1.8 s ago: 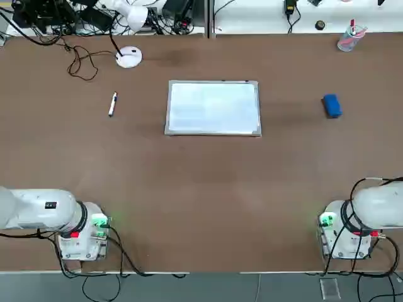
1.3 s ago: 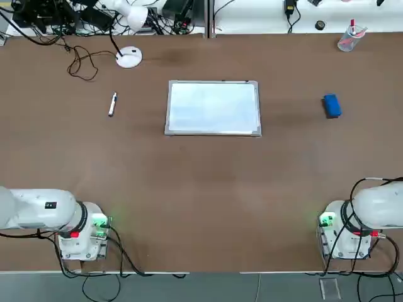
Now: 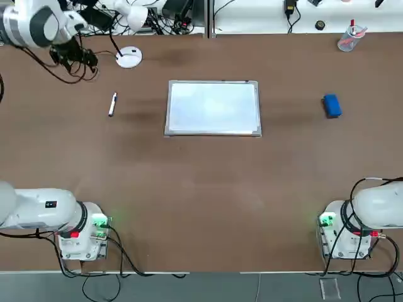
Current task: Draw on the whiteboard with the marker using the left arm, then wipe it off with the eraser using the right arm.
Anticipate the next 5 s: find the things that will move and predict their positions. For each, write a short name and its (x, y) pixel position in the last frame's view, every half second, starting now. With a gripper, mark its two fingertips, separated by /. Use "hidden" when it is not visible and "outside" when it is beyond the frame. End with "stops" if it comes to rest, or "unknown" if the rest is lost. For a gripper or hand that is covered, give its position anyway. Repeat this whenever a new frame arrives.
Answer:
white marker: (113, 104) (113, 104) (113, 104) (113, 104) (113, 104) (113, 103) (116, 101) (127, 91) (145, 87) (167, 90) (187, 93)
left gripper: (69, 71)/(94, 72) (74, 86)/(97, 87) (89, 98)/(107, 99) (98, 106)/(113, 104) (105, 110)/(117, 107) (108, 107)/(117, 105) (113, 102)/(119, 102) (124, 92)/(130, 91) (143, 89)/(149, 86) (165, 93)/(171, 88) (185, 97)/(190, 92)
right gripper: (377, 8)/(402, 5) (376, 7)/(402, 5) (373, 6)/(402, 5) (372, 8)/(402, 7) (371, 10)/(402, 10) (368, 17)/(399, 17) (366, 22)/(397, 23) stops

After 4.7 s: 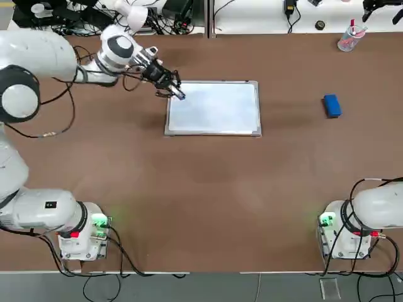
white marker: (175, 91) (194, 95) (214, 98) (226, 101) (229, 103) (227, 103) (226, 102) (223, 99) (220, 99) (218, 99) (215, 99)
left gripper: (173, 95)/(179, 89) (193, 98)/(198, 93) (213, 101)/(218, 97) (226, 103)/(230, 99) (227, 104)/(231, 101) (225, 104)/(230, 101) (224, 103)/(229, 100) (222, 100)/(226, 97) (219, 100)/(224, 96) (216, 100)/(221, 97) (213, 100)/(218, 97)

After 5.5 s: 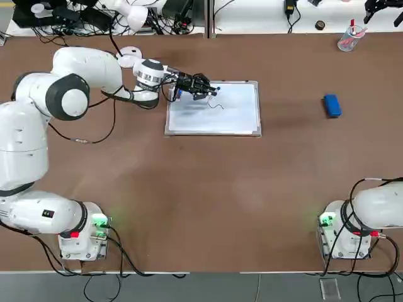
white marker: (213, 94) (210, 87) (199, 77) (178, 73) (144, 74) (120, 76) (111, 88) (113, 97) (117, 99) (115, 100) (112, 101)
left gripper: (212, 96)/(217, 93) (208, 90)/(213, 86) (197, 79)/(203, 76) (175, 75)/(182, 73) (142, 74)/(148, 74) (118, 77)/(124, 77) (108, 89)/(114, 90) (111, 99)/(116, 99) (114, 101)/(120, 101) (111, 102)/(121, 103) (106, 102)/(123, 103)
right gripper: (366, 23)/(395, 26) (365, 24)/(395, 27) (362, 28)/(392, 31) (361, 35)/(390, 37) (360, 45)/(386, 44) (358, 53)/(382, 49) (349, 65)/(371, 61) (343, 76)/(364, 72) (336, 86)/(356, 82) (333, 93)/(353, 89) (329, 98)/(348, 95)

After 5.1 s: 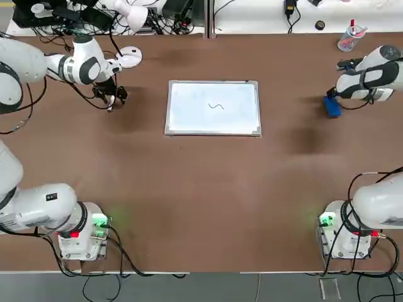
left gripper: (105, 102)/(123, 103) (104, 94)/(123, 96) (92, 63)/(115, 65) (71, 30)/(99, 29) (56, 31)/(85, 30) (44, 32)/(73, 30) (43, 31)/(72, 29) stops
right gripper: (328, 99)/(348, 96) (327, 101)/(346, 98) (326, 102)/(345, 99) (325, 104)/(344, 101) (325, 105)/(343, 102) (325, 105)/(343, 103) (325, 105)/(343, 103) (325, 106)/(342, 103) (327, 106)/(341, 103) stops

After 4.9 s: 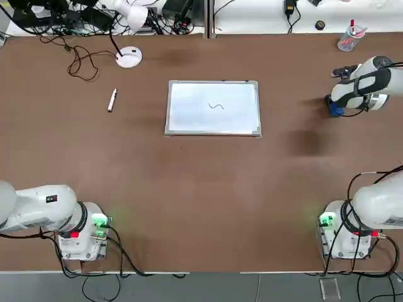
blue eraser: (334, 106) (323, 101) (307, 94) (276, 87) (250, 91) (234, 98) (229, 103) (228, 107) (223, 108) (213, 109) (205, 111)
right gripper: (328, 106)/(341, 103) (317, 101)/(330, 99) (300, 94)/(313, 92) (270, 85)/(283, 84) (243, 87)/(256, 88) (227, 94)/(240, 96) (223, 100)/(236, 101) (222, 104)/(235, 105) (217, 104)/(229, 107) (208, 105)/(220, 108) (199, 107)/(211, 110)

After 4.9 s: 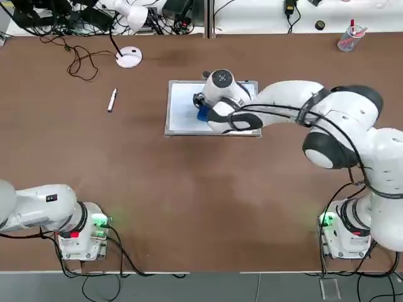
blue eraser: (205, 111) (201, 111) (219, 94) (228, 86) (227, 108) (225, 108) (218, 108) (208, 111) (203, 113) (206, 109) (225, 86)
right gripper: (200, 107)/(212, 110) (196, 108)/(208, 111) (213, 90)/(225, 93) (222, 82)/(234, 85) (221, 104)/(233, 106) (219, 104)/(231, 106) (213, 104)/(224, 107) (202, 107)/(214, 109) (197, 108)/(209, 111) (201, 104)/(212, 108) (220, 81)/(232, 84)

